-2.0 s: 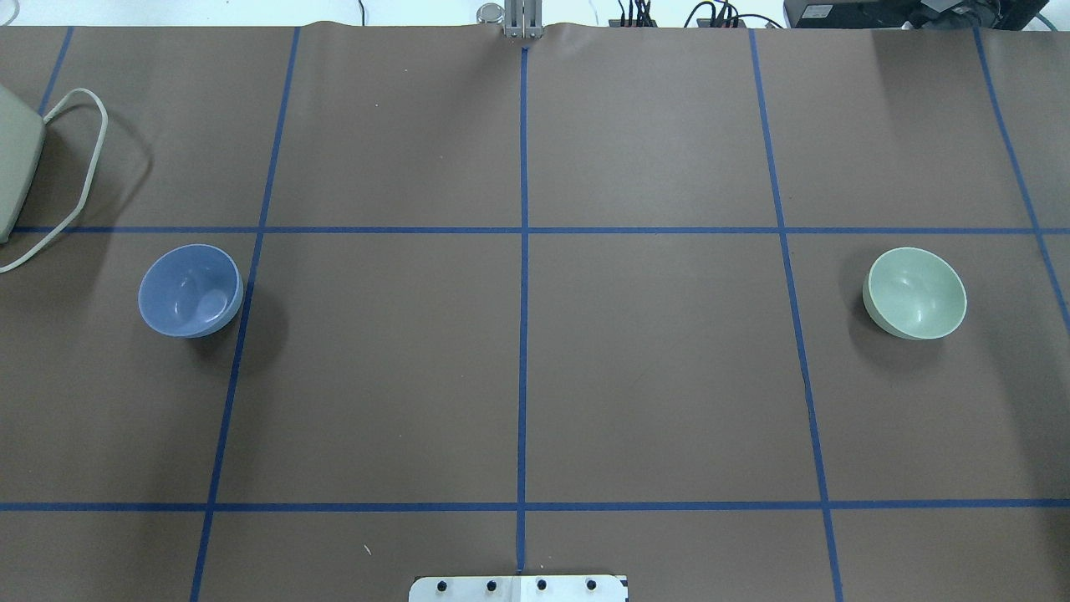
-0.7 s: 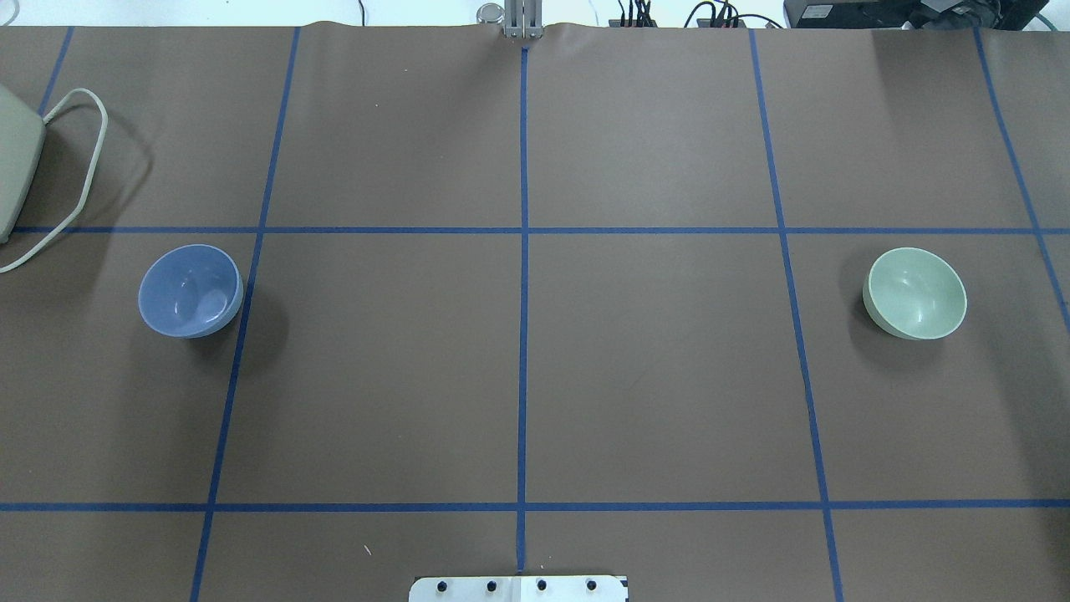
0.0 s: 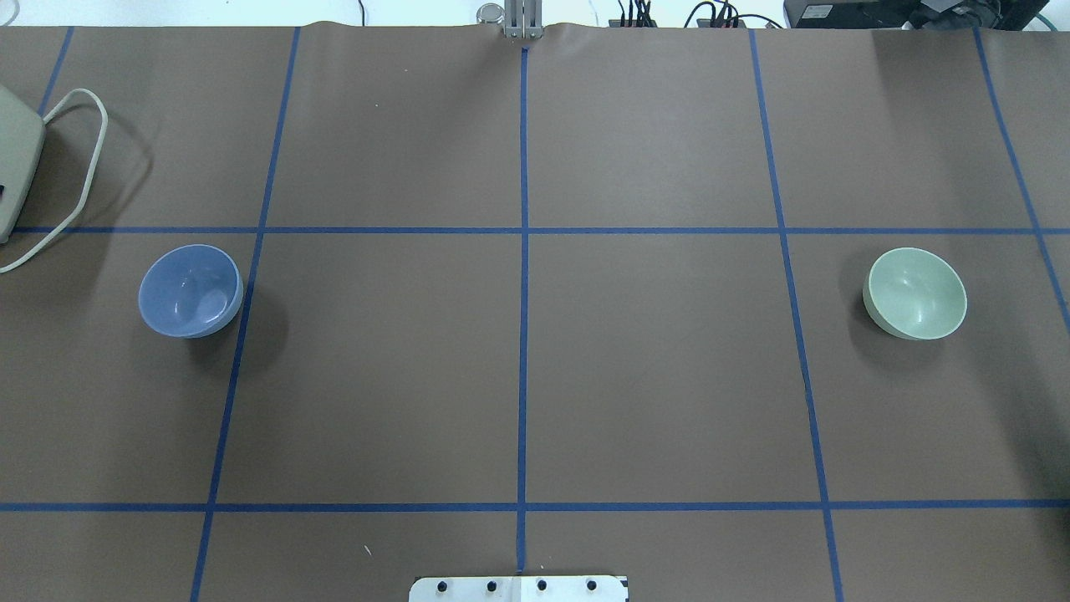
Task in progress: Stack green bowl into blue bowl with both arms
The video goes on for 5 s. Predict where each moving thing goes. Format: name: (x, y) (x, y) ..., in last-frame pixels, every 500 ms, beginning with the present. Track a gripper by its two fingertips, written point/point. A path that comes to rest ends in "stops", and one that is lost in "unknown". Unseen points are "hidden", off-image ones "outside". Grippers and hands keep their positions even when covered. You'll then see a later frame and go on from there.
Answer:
blue bowl: (191, 291) (191, 291) (193, 292) (197, 293) (226, 290) (338, 271) (420, 279) (484, 304) (535, 324) stops
robot's left gripper: outside (63, 247)/(124, 255) (111, 275)/(164, 284) (139, 286)/(160, 290) (165, 278)/(167, 279) (263, 244)/(265, 244) (439, 290)/(441, 290) (483, 307)/(485, 307) (488, 322)/(491, 322) (488, 326)/(490, 326) (466, 315)/(511, 317)

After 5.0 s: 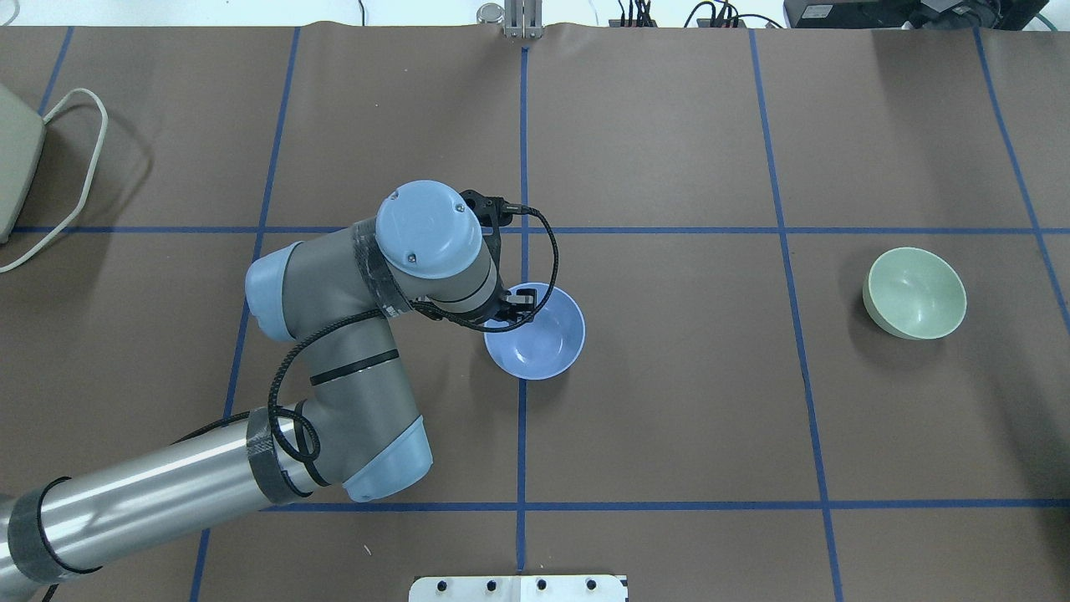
green bowl: (915, 294) (915, 294) (915, 294) (915, 294) (915, 294) (915, 294) (912, 294) (903, 292) (895, 290) (845, 261) (687, 225)
robot's left gripper: (469, 318)/(510, 319) (344, 264)/(411, 272) (78, 171)/(143, 196) outside outside outside stops
robot's right gripper: outside (1066, 241)/outside (1054, 235)/outside (991, 230)/(1058, 224) (960, 247)/(1027, 237) (939, 267)/(993, 255) (936, 282)/(963, 275) (944, 289)/(961, 285) (952, 290)/(954, 289) (894, 248)/(897, 248) (713, 214)/(715, 214)

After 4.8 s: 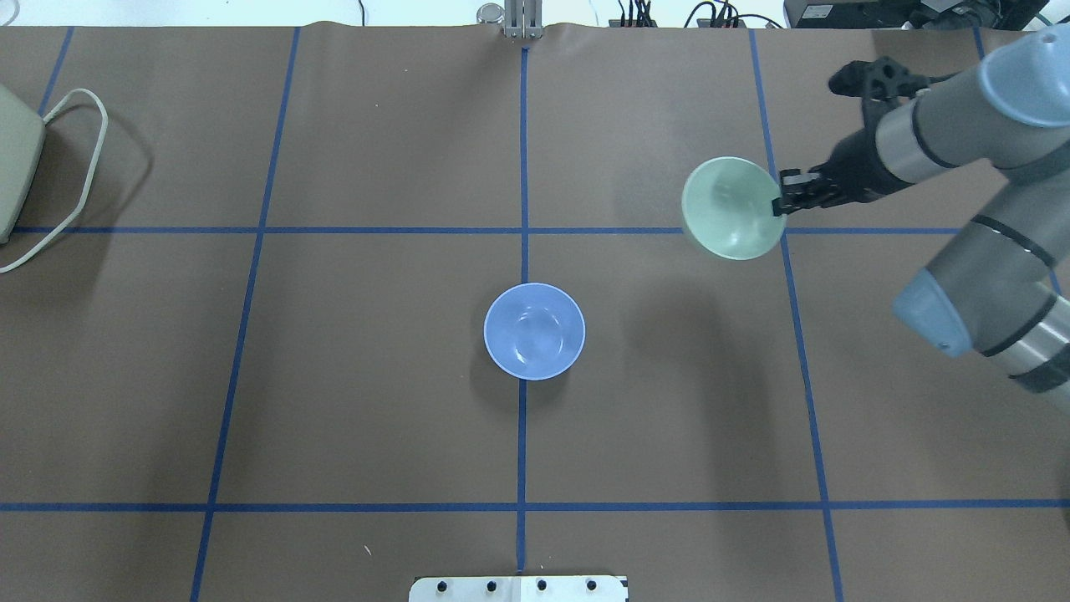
green bowl: (732, 209) (594, 256) (533, 303) (531, 324) stops
robot's right gripper: (779, 209)/(781, 209) (618, 255)/(621, 256) (580, 311)/(584, 312) (579, 331)/(582, 332) (581, 334)/(584, 334) (574, 329)/(577, 330) (576, 331)/(579, 332) (578, 323)/(593, 325) (606, 261)/(661, 264) (788, 160)/(856, 151) (1047, 182)/outside

